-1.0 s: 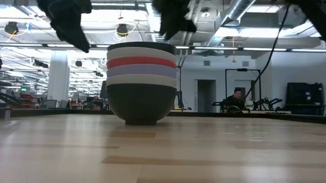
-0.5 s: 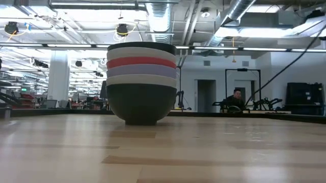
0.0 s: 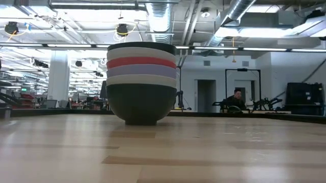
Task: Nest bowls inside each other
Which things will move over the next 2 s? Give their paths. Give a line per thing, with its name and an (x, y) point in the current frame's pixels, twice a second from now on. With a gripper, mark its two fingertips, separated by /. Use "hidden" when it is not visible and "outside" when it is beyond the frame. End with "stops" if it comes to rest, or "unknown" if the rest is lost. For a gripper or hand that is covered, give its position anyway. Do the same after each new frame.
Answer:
robot's left gripper: outside (79, 10)/outside (79, 35)/(82, 25) (83, 55)/(88, 54) (83, 56)/(87, 55)
robot's right gripper: outside outside outside (278, 26)/(268, 35) (279, 29)/(268, 37)

